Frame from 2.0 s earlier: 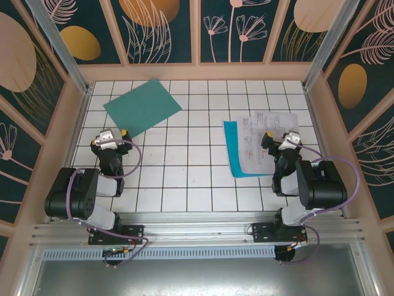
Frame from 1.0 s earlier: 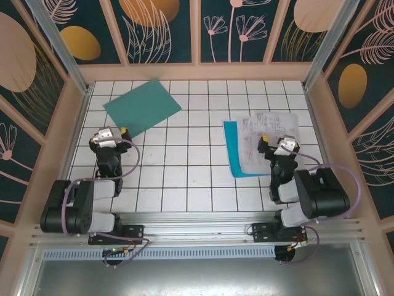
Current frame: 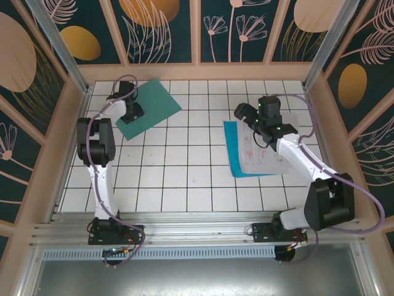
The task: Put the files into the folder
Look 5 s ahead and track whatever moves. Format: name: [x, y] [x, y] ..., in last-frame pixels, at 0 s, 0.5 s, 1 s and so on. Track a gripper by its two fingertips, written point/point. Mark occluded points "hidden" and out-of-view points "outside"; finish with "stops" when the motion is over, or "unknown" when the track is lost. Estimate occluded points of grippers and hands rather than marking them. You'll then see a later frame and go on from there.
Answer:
green folder: [143, 109] [147, 115] [163, 129] [175, 139] [175, 139] [177, 139] [188, 139] [189, 136] stops
robot's left gripper: [130, 118]/[138, 114] [139, 132]/[145, 126] [174, 149]/[180, 143] [189, 153]/[196, 146] [146, 137]/[155, 130] [149, 140]/[156, 138] [160, 141]/[166, 138] [161, 137]/[168, 135] [161, 138]/[172, 132] [175, 168]/[183, 155] [180, 166]/[183, 152]
robot's right gripper: [240, 110]/[255, 121] [233, 116]/[247, 126] [230, 121]/[243, 131] [222, 130]/[234, 138] [203, 141]/[214, 147] [201, 140]/[212, 146] [202, 136]/[213, 143] [205, 137]/[215, 143] stops

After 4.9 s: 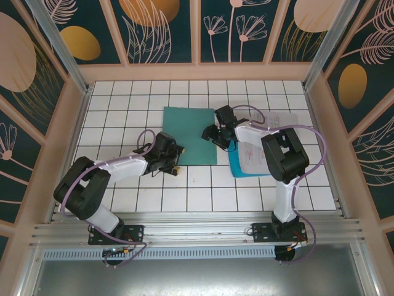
robot's left gripper: [179, 167]/[183, 152] [182, 165]/[185, 151] [183, 163]/[185, 151] [185, 157]/[186, 150] [187, 152]/[187, 151] [188, 152]/[188, 151] [186, 151]/[192, 141] [201, 143]/[214, 145] [199, 140]/[203, 142] [195, 136]/[195, 136] [182, 130]/[182, 130]
robot's right gripper: [205, 138]/[215, 144] [205, 138]/[215, 144] [205, 138]/[216, 144] [206, 138]/[216, 143] [207, 137]/[215, 142] [209, 137]/[211, 139] [209, 135]/[210, 135] [207, 128]/[207, 128] [207, 129]/[207, 129] [219, 119]/[225, 129] [203, 135]/[204, 137]

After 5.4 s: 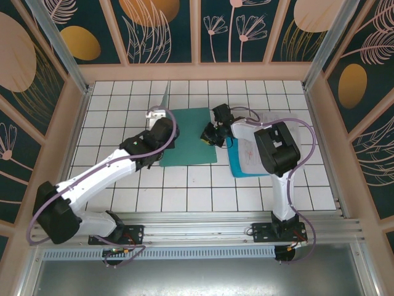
green folder: [185, 134] [169, 136] [163, 139] [163, 139] [166, 140] [171, 141] [175, 141] [173, 141] [171, 141] [177, 144] [180, 145]
robot's left gripper: [162, 131]/[163, 131] [114, 151]/[124, 143] [95, 149]/[105, 131] [154, 113]/[161, 109] [193, 136]/[197, 136] [198, 146]/[202, 146] [206, 146]/[210, 146] [203, 146]/[208, 147] [202, 148]/[206, 148] [209, 154]/[213, 155] [216, 153]/[223, 154]
robot's right gripper: [203, 140]/[204, 141] [205, 143]/[206, 144] [205, 143]/[206, 144] [220, 126]/[224, 130] [267, 153]/[271, 161] [267, 153]/[271, 162] [263, 152]/[268, 160] [264, 154]/[269, 161] [263, 154]/[268, 162] [262, 154]/[268, 162] [267, 151]/[274, 162]

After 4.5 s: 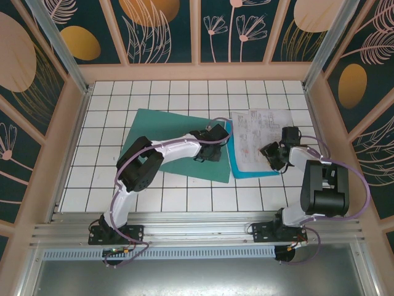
green folder: [177, 144] [180, 145] [180, 145] [186, 146] [195, 147] stops
white printed sheet with diagrams: [273, 137] [272, 137] [268, 134] [261, 132] [252, 131] [252, 131] [252, 131] [251, 131] [249, 129] [242, 124] [217, 122]
white printed sheet with red marks: [257, 141] [254, 142] [250, 138] [243, 136] [235, 134] stops
blue sheet: [252, 147] [251, 147] [246, 144] [239, 142] [230, 140] stops
robot's left gripper: [209, 154]/[213, 155] [216, 153]/[224, 154] [183, 141]/[193, 139] [174, 153]/[182, 148] [185, 155]/[192, 149] [222, 129]/[227, 126] [226, 138]/[231, 135] [225, 141]/[231, 138] [228, 140]/[228, 140] [232, 127]/[232, 127] [202, 124]/[203, 124]
robot's right gripper: [262, 154]/[268, 162] [267, 151]/[274, 162] [264, 159]/[271, 170] [250, 154]/[257, 164] [245, 151]/[252, 162] [268, 133]/[274, 143] [267, 136]/[273, 145] [263, 136]/[270, 145] [263, 135]/[270, 144] [271, 124]/[278, 134] [258, 124]/[266, 133]

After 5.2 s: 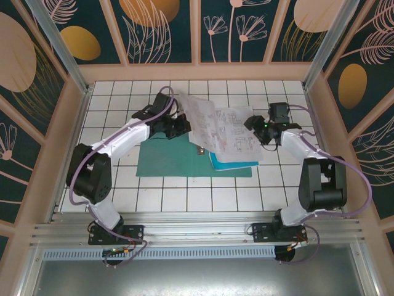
white printed sheet with diagrams: [203, 123] [190, 134] [187, 139] [187, 140] [185, 139] [185, 136] [187, 135] [192, 129] [198, 118] [196, 115] [193, 120]
robot's left gripper: [190, 130]/[190, 129] [171, 145]/[172, 145] [165, 151]/[166, 151] [165, 153]/[166, 153] [165, 154]/[166, 154] [167, 151]/[167, 151] [169, 152]/[169, 152] [165, 150]/[172, 149] [138, 161]/[150, 146] [139, 172]/[149, 153] [137, 172]/[147, 154]
robot's right gripper: [247, 125]/[255, 134] [214, 130]/[222, 136] [202, 133]/[211, 139] [199, 137]/[206, 142] [195, 135]/[201, 139] [192, 130]/[198, 133] [195, 131]/[199, 133] [201, 131]/[201, 131] [208, 116]/[209, 116] [201, 117]/[201, 117] [196, 121]/[197, 121]

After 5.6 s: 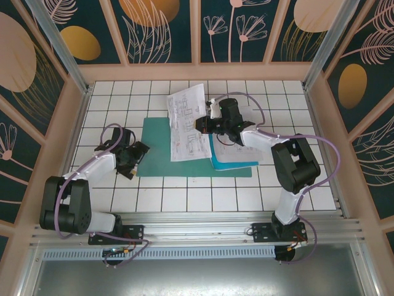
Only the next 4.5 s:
white printed sheet with diagrams: [189, 125] [187, 129] [182, 134] [176, 138] [172, 141] [169, 139] [167, 141] [166, 141] [166, 142] [168, 144]
robot's right gripper: [195, 124]/[195, 124] [194, 128]/[194, 128] [188, 133]/[188, 133] [183, 136]/[183, 136] [179, 138]/[179, 138] [178, 136]/[178, 137] [175, 140]/[176, 140] [175, 140]/[175, 140] [174, 142]/[175, 142] [176, 142]/[181, 146]

